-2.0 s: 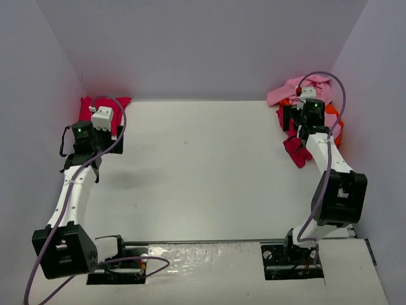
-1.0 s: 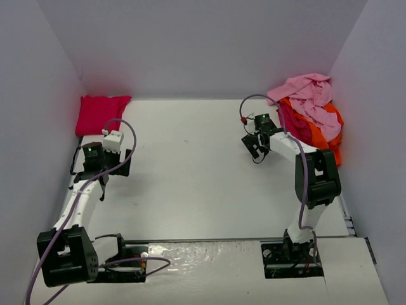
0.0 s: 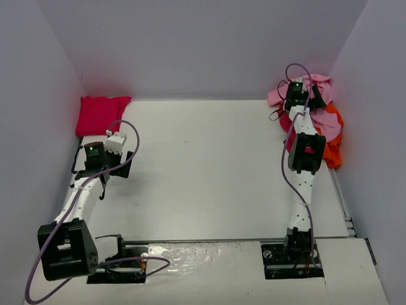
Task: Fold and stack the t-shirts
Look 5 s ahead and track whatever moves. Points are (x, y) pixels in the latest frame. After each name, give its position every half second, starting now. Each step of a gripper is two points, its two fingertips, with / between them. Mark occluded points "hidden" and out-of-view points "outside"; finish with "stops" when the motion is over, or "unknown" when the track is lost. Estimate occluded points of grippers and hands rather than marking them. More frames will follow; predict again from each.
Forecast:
pink t-shirt: (310, 103) (310, 103) (317, 94) (313, 118) (247, 144) (194, 166) (183, 195) (183, 195) (183, 195) (188, 192) (221, 172)
robot's left gripper: (104, 161)/(127, 167) (104, 159)/(127, 165) (103, 157)/(126, 163) (103, 158)/(126, 164) (101, 146)/(124, 152) (101, 142)/(125, 147) (123, 146)/(144, 156) (141, 144)/(156, 153) (148, 152)/(158, 160) (168, 158)/(176, 169) (186, 161)/(192, 175)
robot's right gripper: (307, 113)/(324, 106) (311, 112)/(312, 111) (342, 61)/(345, 60) (351, 60)/(354, 61) (239, 112)/(240, 110) (210, 134)/(223, 109) (216, 156)/(227, 136) (219, 162)/(229, 145) (217, 162)/(227, 145) (227, 163)/(239, 147) (265, 130)/(285, 122)

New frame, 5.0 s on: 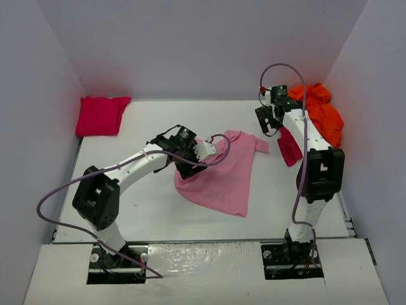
pink t-shirt: (221, 172) (221, 172) (215, 173) (203, 175) (199, 177) (199, 177) (199, 177) (199, 177) (197, 176) (196, 175) (181, 155)
robot's left gripper: (186, 162)/(192, 175) (192, 155)/(198, 168) (186, 161)/(191, 169) (172, 166)/(178, 176) (186, 132)/(196, 146) (197, 144)/(205, 157) (200, 144)/(208, 157) (202, 154)/(204, 157) (193, 152)/(193, 154) (191, 161)/(192, 163) (156, 79)/(157, 81)
robot's right gripper: (267, 130)/(287, 122) (248, 146)/(266, 135) (250, 143)/(269, 132) (247, 148)/(265, 137) (247, 147)/(265, 135) (251, 145)/(270, 133) (251, 146)/(270, 135) (251, 147)/(270, 136) (251, 149)/(269, 137) (249, 149)/(268, 137) (237, 154)/(252, 143)

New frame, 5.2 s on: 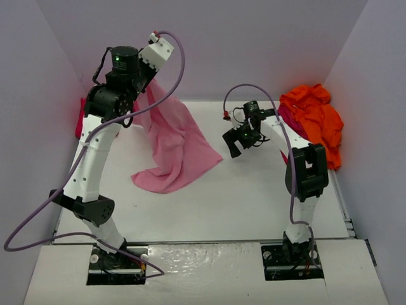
pink t-shirt: (171, 141) (161, 144) (159, 146) (160, 146) (159, 128) (151, 124) (155, 162) (178, 158) (183, 153) stops
robot's left gripper: (142, 68)/(144, 70) (146, 83)/(148, 85) (143, 88)/(144, 90) (137, 88)/(138, 89) (90, 83)/(92, 84) (41, 94)/(45, 95) (43, 97)/(48, 98) (131, 102)/(133, 103) (131, 115)/(133, 116) (130, 115)/(131, 115) (125, 134)/(135, 141)
robot's right gripper: (232, 156)/(246, 144) (200, 148)/(210, 135) (200, 143)/(211, 132) (197, 141)/(198, 140) (241, 114)/(242, 113) (305, 82)/(308, 81) (289, 104)/(291, 103) (253, 120)/(254, 118) (265, 124)/(266, 123) (260, 122)/(262, 121) (259, 123)/(260, 121)

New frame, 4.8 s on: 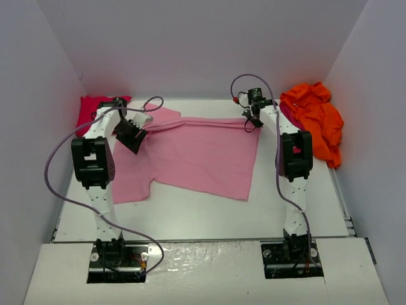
pink t-shirt: (181, 154) (182, 155) (183, 156) (184, 164) (185, 174) (187, 184) (187, 184) (187, 184) (187, 184) (187, 184) (184, 168)
robot's left gripper: (130, 148)/(137, 153) (128, 99)/(141, 104) (151, 127)/(159, 131) (150, 159)/(154, 163) (144, 140)/(154, 146) (133, 139)/(144, 142) (123, 142)/(134, 143) (127, 139)/(137, 140) (133, 140)/(142, 141) (138, 145)/(141, 145) (136, 143)/(137, 143)
robot's right gripper: (260, 125)/(261, 124) (253, 130)/(254, 129) (247, 135)/(248, 134) (248, 135)/(249, 134) (249, 139)/(250, 138) (249, 140)/(250, 139) (249, 140)/(250, 139) (248, 140)/(249, 139) (248, 140)/(249, 139) (248, 140)/(249, 139) (250, 130)/(251, 129)

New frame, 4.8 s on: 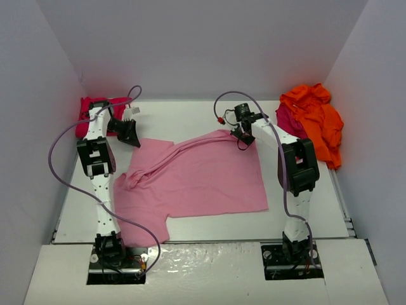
pink t-shirt: (187, 184) (180, 149) (173, 140) (180, 162) (185, 171) (190, 165) (192, 162) (193, 160) (192, 168) (192, 172) (192, 173)
robot's left gripper: (140, 147)/(141, 147) (125, 120)/(126, 120) (95, 106)/(97, 107) (91, 124)/(94, 126) (111, 82)/(113, 83) (129, 111)/(130, 111) (128, 109)/(129, 110) (126, 114)/(127, 115) (128, 132)/(129, 133) (129, 155)/(133, 158) (122, 156)/(136, 169)
robot's right gripper: (248, 141)/(249, 140) (253, 107)/(255, 105) (280, 88)/(282, 87) (296, 104)/(298, 103) (271, 104)/(273, 102) (253, 120)/(254, 119) (257, 117)/(258, 116) (259, 122)/(260, 121) (257, 130)/(258, 128) (256, 147)/(257, 146) (264, 156)/(266, 153)

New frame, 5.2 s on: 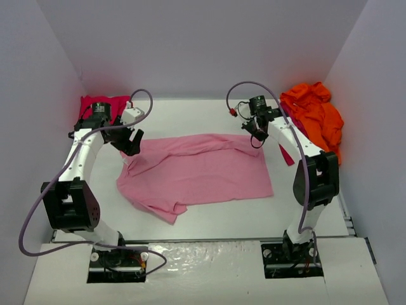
robot's left gripper: (127, 144)/(140, 153) (142, 149)/(148, 154) (143, 156)/(148, 161) (142, 160)/(147, 164) (139, 159)/(144, 163) (138, 160)/(143, 164) (139, 161)/(141, 163) (139, 163)/(140, 164) (130, 165)/(131, 166) (127, 162)/(128, 163) (126, 150)/(127, 151)
robot's right gripper: (260, 138)/(261, 136) (251, 141)/(254, 137) (253, 149)/(256, 145) (253, 153)/(257, 149) (255, 153)/(259, 148) (253, 151)/(257, 145) (250, 156)/(254, 151) (252, 158)/(252, 156) (256, 157)/(257, 156) (259, 165)/(260, 162) (257, 162)/(258, 160)

